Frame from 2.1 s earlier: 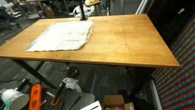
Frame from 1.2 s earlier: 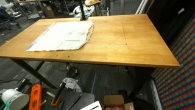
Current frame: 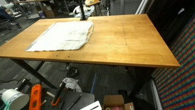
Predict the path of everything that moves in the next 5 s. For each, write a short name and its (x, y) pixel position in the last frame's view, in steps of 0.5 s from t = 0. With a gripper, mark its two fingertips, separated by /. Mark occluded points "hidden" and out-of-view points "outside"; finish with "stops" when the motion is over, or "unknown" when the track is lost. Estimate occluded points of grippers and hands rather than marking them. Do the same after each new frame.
gripper: (79, 3)/(61, 8) (78, 23)/(62, 22) (84, 30)/(68, 28) (87, 34)/(74, 32) (86, 40)/(73, 39) (85, 44)/(72, 43) (86, 45)/(73, 44) (83, 46)/(76, 46) (80, 46)/(79, 46) (81, 40)/(80, 40) (79, 35)/(79, 35)

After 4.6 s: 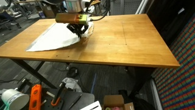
white cloth: (62, 36) (60, 35) (59, 36) (58, 36) (57, 36) (56, 35) (55, 36) (54, 36) stops
gripper: (81, 38)/(80, 38) (79, 35)/(78, 35) (75, 36)/(74, 37) (66, 34)/(65, 34) (57, 33)/(57, 33) (51, 34)/(51, 35) (46, 38)/(46, 38) (38, 39)/(38, 39) (34, 38)/(33, 38) (34, 40)/(31, 42) (31, 41)/(23, 48)

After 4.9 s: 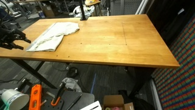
gripper: (30, 42)/(23, 48) (44, 35)/(33, 41) (57, 20)/(44, 21) (72, 5)/(60, 5) (81, 17)/(71, 16) (85, 22)/(74, 21) (83, 25)/(73, 23) (82, 27)/(72, 25) (80, 30)/(73, 29) (77, 32)/(75, 32) (76, 31)/(76, 31)

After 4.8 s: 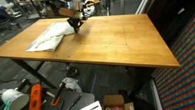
gripper: (76, 32)/(76, 32) (74, 25)/(74, 25) (66, 21)/(65, 21) (55, 21)/(54, 21) (49, 18)/(48, 18) (47, 19)/(47, 19) (45, 19)/(45, 19) (45, 19)/(45, 19) (46, 20)/(46, 20) (48, 20)/(43, 20) (54, 21)/(43, 22)

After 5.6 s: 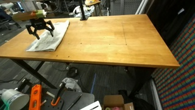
gripper: (53, 36)/(40, 39) (42, 44)/(28, 47) (30, 38)/(17, 42) (29, 34)/(16, 38) (28, 35)/(15, 39) (23, 36)/(9, 40) (34, 40)/(21, 42) (38, 44)/(29, 45) (41, 44)/(39, 44) (40, 44)/(40, 44) (39, 44)/(39, 44)

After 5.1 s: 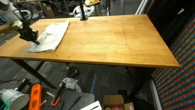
gripper: (38, 44)/(38, 44) (33, 43)/(33, 43) (34, 43)/(33, 43) (39, 45)/(38, 45) (41, 43)/(41, 43) (42, 43)/(41, 43) (47, 41)/(43, 43) (52, 39)/(43, 42) (52, 39)/(44, 42) (50, 41)/(47, 42) (45, 42)/(44, 42)

